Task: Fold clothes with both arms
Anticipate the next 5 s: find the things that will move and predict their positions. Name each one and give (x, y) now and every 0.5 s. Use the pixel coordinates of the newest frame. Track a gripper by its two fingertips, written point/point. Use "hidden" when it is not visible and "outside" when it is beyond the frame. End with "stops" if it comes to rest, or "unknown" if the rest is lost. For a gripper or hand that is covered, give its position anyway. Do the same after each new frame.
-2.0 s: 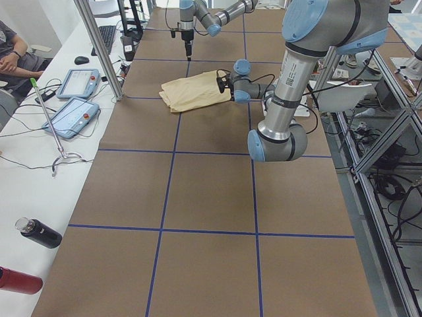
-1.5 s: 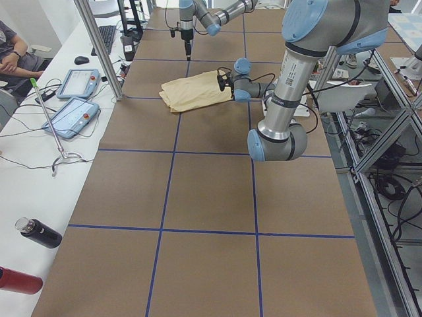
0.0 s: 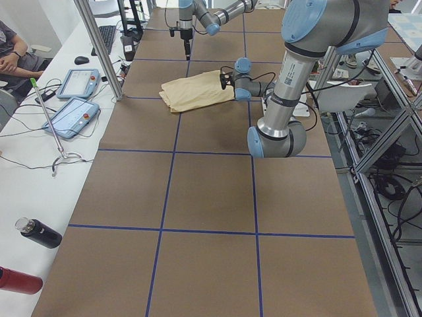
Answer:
robot's left gripper: (235, 96)/(233, 83) (235, 97)/(233, 84) (237, 97)/(234, 85) (237, 95)/(235, 86) (236, 91)/(236, 91) (236, 91)/(236, 91) (238, 93)/(235, 83) (234, 96)/(232, 86) (219, 101)/(216, 93) (214, 104)/(212, 96) (214, 104)/(211, 98)

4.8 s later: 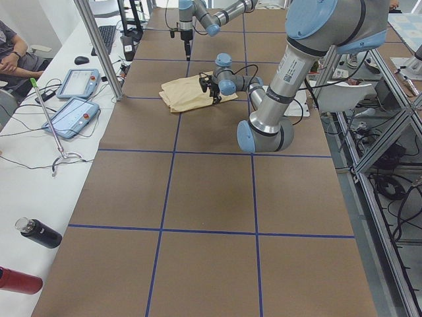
pale yellow shirt: (197, 91) (197, 91) (197, 91) (195, 93) (192, 95) stops
robot's left gripper: (214, 104)/(211, 97) (214, 104)/(211, 98) (213, 101)/(213, 101) (207, 103)/(207, 103) (196, 106)/(196, 106) (195, 114)/(194, 108) (207, 111)/(204, 98) (219, 111)/(216, 97) (221, 113)/(217, 101) (221, 110)/(218, 100) (222, 113)/(218, 103)

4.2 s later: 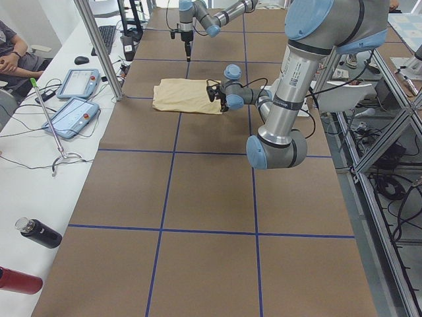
robot's left gripper: (221, 111)/(218, 100) (222, 111)/(218, 102) (222, 112)/(218, 103) (223, 113)/(219, 104) (223, 114)/(219, 106) (223, 114)/(219, 106) (223, 114)/(220, 107) (224, 113)/(221, 108) (223, 108)/(223, 107) stops
robot's right gripper: (189, 62)/(189, 57) (189, 62)/(189, 57) (189, 62)/(189, 57) (189, 62)/(189, 57) (190, 62)/(189, 57) (190, 62)/(189, 57) (190, 62)/(189, 57) (190, 62)/(189, 57) (190, 62)/(189, 57) (190, 62)/(190, 57) (198, 68)/(202, 63)

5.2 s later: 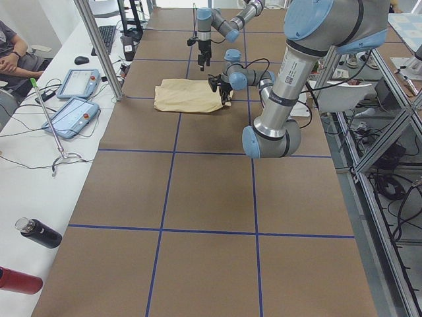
robot's right gripper: (203, 71)/(208, 66) (211, 81)/(220, 76) (221, 88)/(230, 81) (222, 88)/(231, 81) (221, 89)/(229, 82) (220, 91)/(229, 84) (221, 91)/(229, 84) (221, 91)/(229, 84) (223, 90)/(228, 87) (225, 88)/(226, 88) (227, 85)/(227, 85)

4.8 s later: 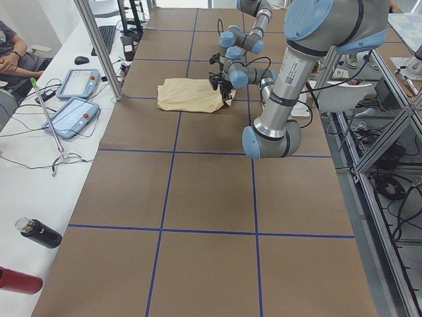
pale yellow shirt: (195, 95) (202, 95) (208, 95) (203, 95) (198, 95) (194, 95) (191, 95) (190, 96) stops
robot's left gripper: (223, 103)/(223, 102) (230, 98)/(230, 98) (242, 99)/(242, 99) (232, 95)/(231, 95) (206, 90)/(206, 89) (191, 90)/(191, 89) (177, 88)/(177, 88) (173, 95)/(173, 94) (173, 96)/(173, 96) (174, 95)/(173, 93) (174, 101)/(170, 88)
robot's right gripper: (225, 88)/(226, 87) (231, 82)/(231, 82) (238, 82)/(238, 81) (228, 75)/(228, 74) (215, 73)/(216, 73) (200, 69)/(200, 69) (188, 71)/(188, 71) (182, 76)/(183, 75) (181, 77)/(182, 77) (179, 78)/(181, 76) (172, 73)/(181, 70)

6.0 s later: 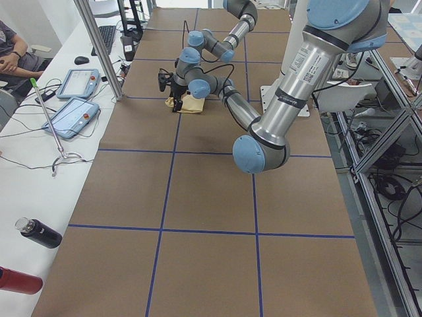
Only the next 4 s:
robot's right gripper: (189, 94)/(195, 87) (186, 97)/(190, 89) (174, 95)/(179, 87) (163, 88)/(167, 80) (172, 88)/(176, 80) (182, 96)/(185, 87) (171, 100)/(174, 90) (161, 93)/(163, 84) (162, 92)/(165, 83)

